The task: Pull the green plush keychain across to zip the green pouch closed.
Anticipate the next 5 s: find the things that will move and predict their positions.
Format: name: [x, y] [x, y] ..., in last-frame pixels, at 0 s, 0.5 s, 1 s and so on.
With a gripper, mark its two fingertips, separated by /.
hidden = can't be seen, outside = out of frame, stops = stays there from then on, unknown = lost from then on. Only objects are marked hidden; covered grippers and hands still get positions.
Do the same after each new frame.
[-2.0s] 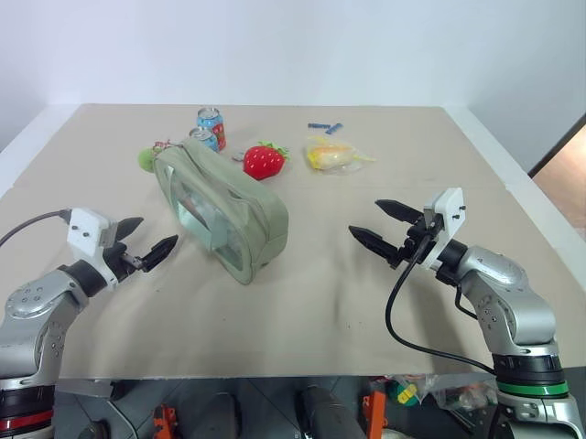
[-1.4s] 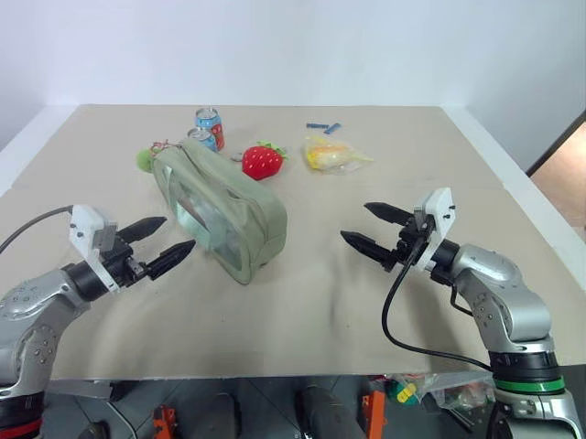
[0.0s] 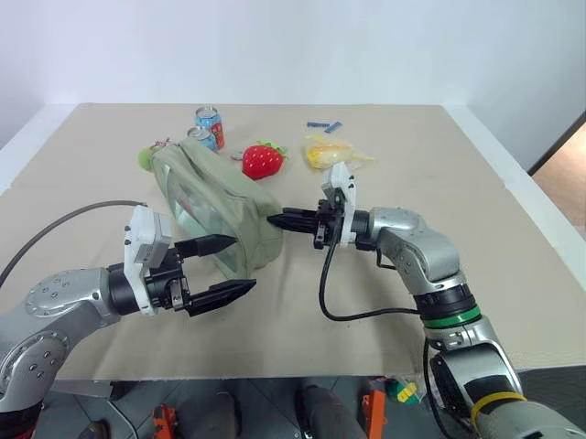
green pouch with clear window: [218, 208] [255, 202] [257, 202] [256, 202] [253, 203] [266, 210] [279, 211] [283, 212] [285, 212] [288, 211] [289, 210]
green plush keychain: [149, 159] [178, 171] [180, 172] [179, 173] [176, 173] [183, 200] [196, 208] [200, 209] [201, 209] [204, 202] [274, 148]
left gripper: [237, 240]/[257, 281] [247, 240]/[267, 282] [244, 227]/[265, 268] [242, 218]/[263, 259] [242, 214]/[263, 254] [244, 218]/[264, 258] [229, 209]/[253, 245] [176, 199]/[207, 225] [185, 209]/[203, 220] [201, 208]/[206, 211] [271, 151]/[276, 157]
right gripper: [277, 210]/[266, 218] [325, 185]/[317, 197] [351, 143]/[339, 178] [324, 172]/[304, 201] [307, 201]/[289, 213] [327, 196]/[315, 206] [343, 197]/[333, 208] [348, 200]/[338, 211] [351, 203]/[341, 213] [354, 204]/[344, 214] [356, 203]/[346, 213]

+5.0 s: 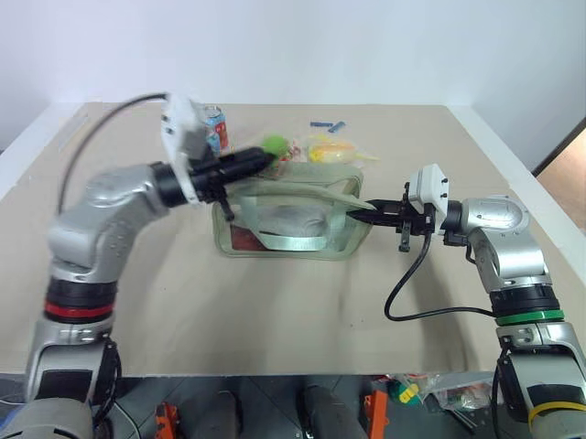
green pouch with clear window: [289, 210] [289, 210] [287, 210] [287, 210] [291, 209] [295, 209] [297, 209] [300, 209] [306, 205] [313, 202] [316, 200]
green plush keychain: [274, 148] [271, 163] [262, 165] [259, 164] [260, 163] [263, 162] [267, 163] [271, 165] [316, 151] [374, 138] [422, 145]
left gripper: [271, 151]/[276, 157] [256, 170]/[267, 187] [223, 178]/[243, 210] [218, 194]/[236, 215] [223, 198]/[229, 202] [226, 199]/[232, 203] [228, 200]/[234, 205] [230, 201]/[236, 206] [236, 197]/[243, 200] [243, 192]/[250, 196] [246, 190]/[253, 194]
right gripper: [356, 203]/[346, 213] [355, 202]/[345, 213] [354, 202]/[343, 213] [354, 202]/[342, 215] [357, 188]/[342, 215] [326, 130]/[322, 167] [299, 151]/[294, 176] [273, 172]/[266, 184] [318, 153]/[312, 164] [376, 137]/[369, 147] [417, 152]/[410, 161]

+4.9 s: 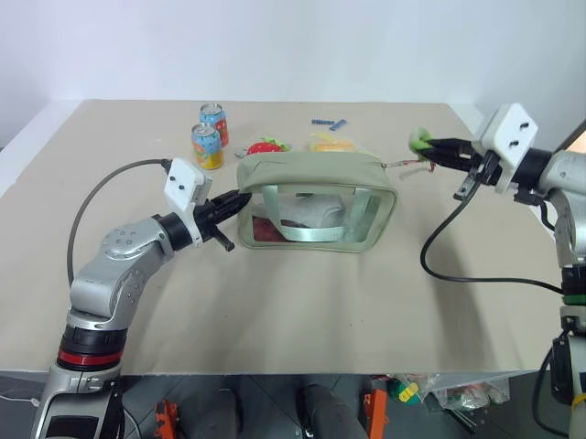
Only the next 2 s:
left gripper: [245, 190]/[253, 194] [246, 190]/[253, 194] [245, 187]/[256, 194] [232, 175]/[260, 196] [199, 168]/[233, 194]
right gripper: [424, 141]/[417, 151] [390, 195]/[385, 201] [389, 198]/[379, 207] [430, 161]/[397, 185] [439, 176]/[404, 201]

